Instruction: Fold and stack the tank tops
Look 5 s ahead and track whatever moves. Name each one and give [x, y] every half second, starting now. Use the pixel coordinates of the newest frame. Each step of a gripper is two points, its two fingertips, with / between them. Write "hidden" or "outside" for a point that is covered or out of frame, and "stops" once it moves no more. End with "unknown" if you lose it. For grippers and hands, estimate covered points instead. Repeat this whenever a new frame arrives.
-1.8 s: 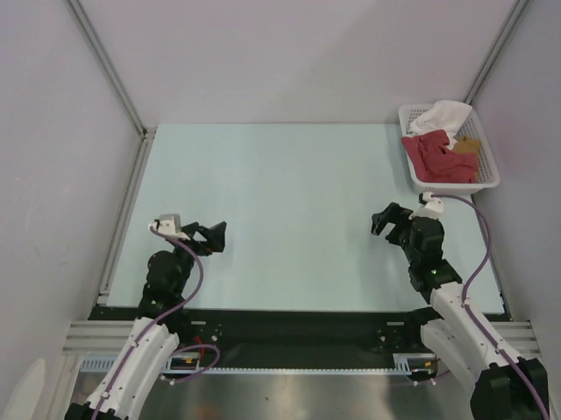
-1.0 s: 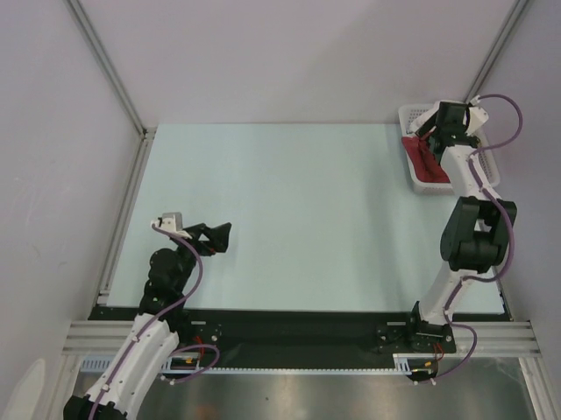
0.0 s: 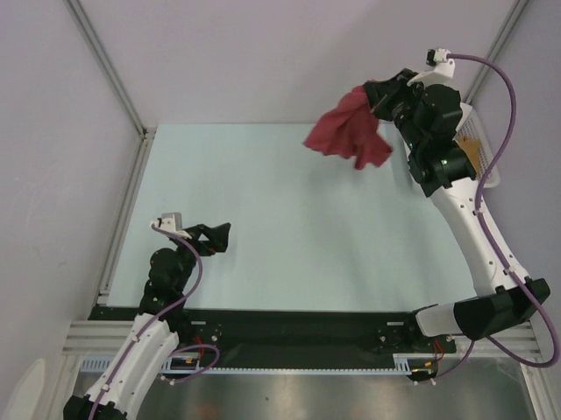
red tank top: [349, 130] [280, 224] [277, 230] [277, 230] [277, 230] [277, 230] [277, 230] [281, 226] [282, 224] [282, 224] [282, 219]
robot's left gripper: [204, 225]/[228, 223] [201, 226]/[225, 223] [204, 231]/[228, 226] [208, 231]/[233, 225] [215, 240]/[238, 234] [217, 250]/[240, 242] [218, 255]/[240, 246] [225, 257]/[246, 249] [237, 252]/[247, 250] [241, 255]/[242, 255] [229, 226]/[229, 226]
robot's right gripper: [368, 84]/[368, 84] [317, 144]/[341, 146] [331, 207]/[347, 210] [328, 187]/[345, 190] [331, 181]/[332, 182] [332, 177]/[344, 181] [334, 190]/[334, 190] [344, 144]/[358, 151] [345, 208]/[357, 213] [329, 223]/[345, 227] [326, 221]/[327, 221]

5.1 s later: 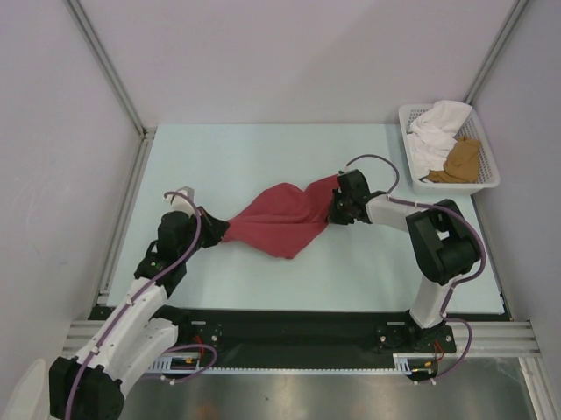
red tank top: [282, 218] [277, 214] [273, 214] [270, 214] [270, 214] [270, 214] [277, 197] [284, 207] [299, 237] [307, 230] [309, 199]
robot's left gripper: [227, 223]/[227, 223] [223, 220]/[223, 220] [221, 207]/[221, 207] [221, 206]/[221, 206] [224, 209]/[224, 209] [226, 209]/[226, 209] [227, 180]/[227, 180] [185, 173]/[185, 173] [228, 175]/[228, 175] [259, 178]/[259, 178] [262, 154]/[262, 154]
robot's right gripper: [327, 220]/[327, 220] [336, 181]/[337, 181] [327, 211]/[340, 212] [314, 225]/[327, 226] [313, 231]/[321, 231] [322, 226]/[322, 226] [348, 164]/[348, 164] [403, 156]/[403, 156] [375, 154]/[375, 154] [361, 166]/[361, 166] [360, 142]/[360, 142]

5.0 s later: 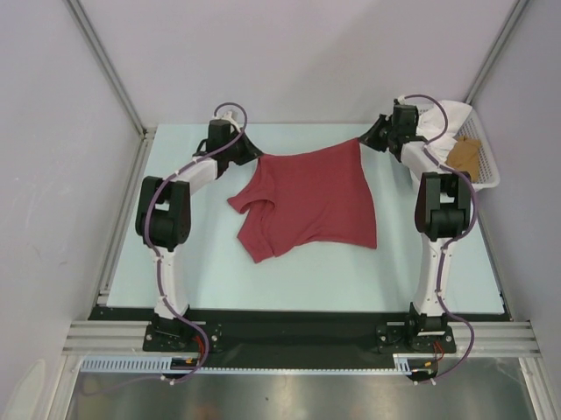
red tank top: [309, 199] [309, 206] [310, 198] [316, 177] [363, 194] [311, 212] [326, 202] [333, 256] [338, 257] [351, 254] [337, 246]
robot's left gripper: [262, 154]/[262, 154] [265, 169]/[266, 169] [264, 154]/[264, 154] [249, 149]/[249, 149] [271, 193]/[271, 193] [216, 181]/[216, 181] [241, 189]/[241, 189] [225, 186]/[225, 186] [261, 204]/[268, 203] [291, 211]/[307, 212] [264, 249]/[281, 250]
robot's right gripper: [360, 140]/[360, 140] [359, 158]/[359, 158] [365, 138]/[365, 138] [379, 113]/[379, 113] [450, 108]/[450, 108] [391, 112]/[391, 112] [414, 119]/[414, 119] [413, 122]/[413, 122] [373, 170]/[373, 170] [411, 167]/[411, 167] [411, 173]/[411, 173]

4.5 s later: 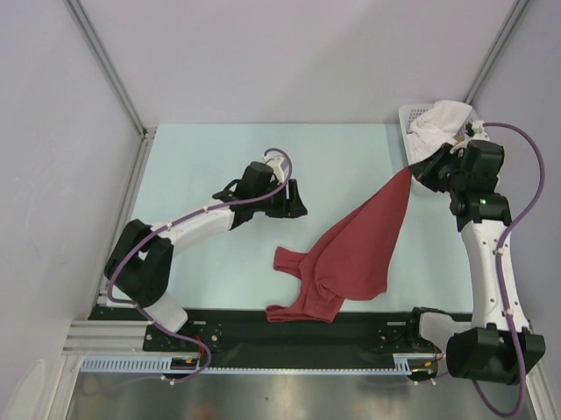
red tank top: [352, 254] [338, 246] [324, 239] [310, 231] [300, 218] [295, 208] [294, 206] [294, 206] [294, 206] [294, 206] [289, 206]
robot's left gripper: [291, 211]/[307, 212] [264, 249]/[281, 250] [278, 255]/[280, 255] [221, 207]/[221, 207] [214, 202]/[214, 202] [205, 190]/[225, 177] [222, 237]/[247, 227] [213, 254]/[236, 241] [217, 265]/[239, 253] [231, 262]/[240, 258] [216, 254]/[216, 254]
robot's right gripper: [411, 167]/[411, 167] [411, 173]/[411, 173] [407, 179]/[407, 179] [398, 178]/[398, 178] [373, 170]/[373, 170] [359, 161]/[370, 170] [329, 225]/[345, 230] [321, 247]/[334, 248] [343, 247]/[343, 247] [348, 247]/[359, 250] [321, 249]/[335, 250]

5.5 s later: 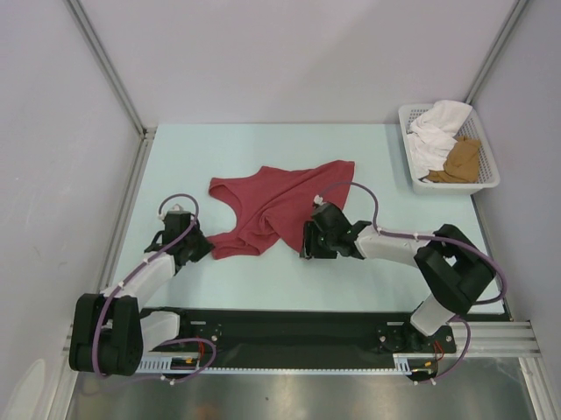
red tank top: [286, 206] [287, 206] [292, 210] [294, 212] [295, 213] [295, 213] [295, 214] [292, 222] stops
robot's left gripper: [212, 247]/[212, 247] [211, 246]/[211, 246] [198, 231]/[198, 231] [192, 233]/[210, 219] [243, 255]/[264, 252] [268, 256]/[278, 255] [265, 264]/[265, 264] [256, 279]/[256, 279] [257, 280]/[257, 280] [257, 279]/[257, 279] [264, 266]/[264, 266]
robot's right gripper: [301, 254]/[314, 255] [312, 252]/[312, 252] [364, 258]/[364, 258] [359, 259]/[372, 263] [362, 261]/[369, 263] [362, 261]/[367, 262] [362, 264]/[363, 264] [353, 276]/[365, 279] [359, 276]/[362, 277] [363, 280]/[363, 280] [361, 259]/[361, 259]

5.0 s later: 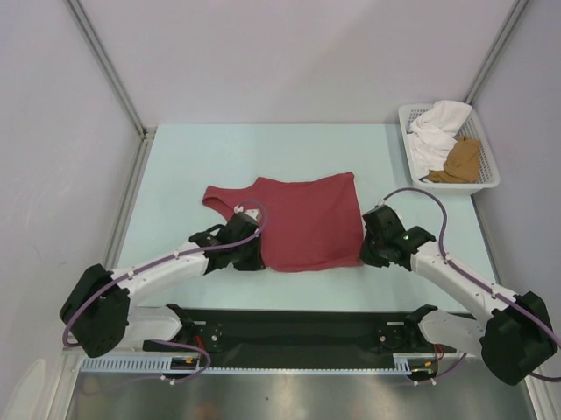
red tank top: [291, 224] [291, 219] [291, 216] stops
robot's left gripper: [263, 267]/[263, 267] [258, 254]/[258, 254] [254, 243]/[254, 243] [256, 233]/[256, 233] [257, 228]/[257, 228] [253, 221]/[265, 218] [232, 212]/[259, 207] [199, 223]/[225, 211] [189, 240]/[211, 223] [193, 244]/[215, 228] [186, 245]/[208, 227]
robot's right gripper: [361, 260]/[361, 260] [360, 240]/[360, 240] [361, 224]/[361, 224] [359, 216]/[359, 216] [357, 207]/[357, 207] [359, 205]/[362, 206] [357, 209]/[371, 214] [356, 239]/[366, 243] [367, 241]/[367, 241] [362, 235]/[375, 241] [357, 242]/[358, 242]

